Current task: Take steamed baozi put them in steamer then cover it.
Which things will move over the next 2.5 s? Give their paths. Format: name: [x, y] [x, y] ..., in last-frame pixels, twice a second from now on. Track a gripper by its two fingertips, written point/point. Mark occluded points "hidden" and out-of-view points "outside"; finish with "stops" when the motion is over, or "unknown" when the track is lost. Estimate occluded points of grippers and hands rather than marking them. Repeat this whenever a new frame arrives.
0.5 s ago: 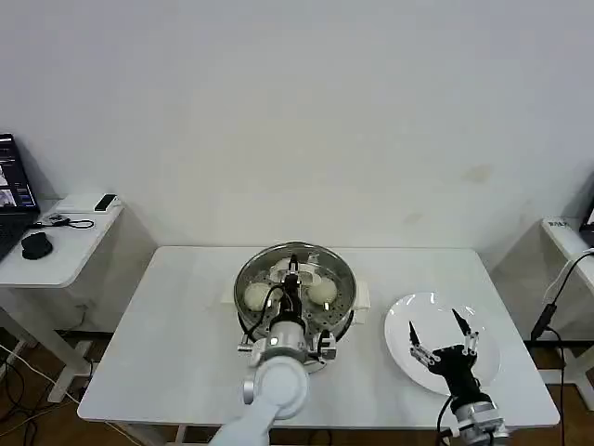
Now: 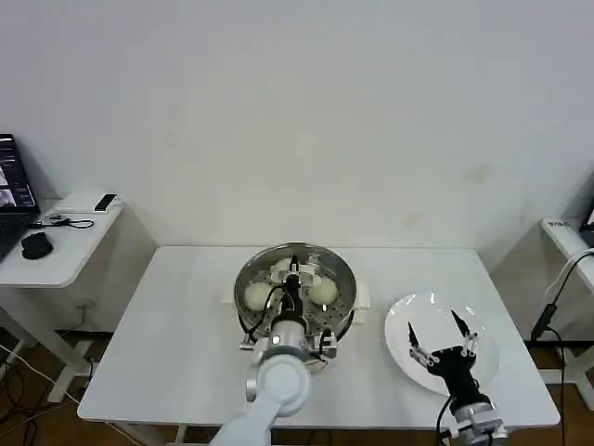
robot's left gripper: [302, 261]/[302, 261] [299, 252]/[300, 276] [292, 254]/[295, 278] [264, 265]/[276, 290] [174, 310]/[212, 323] [132, 357]/[175, 355]
robot's right gripper: [412, 318]/[449, 309] [410, 320]/[447, 310] [409, 322]/[445, 312] [414, 329]/[450, 320] [413, 344]/[448, 334] [404, 363]/[437, 352]

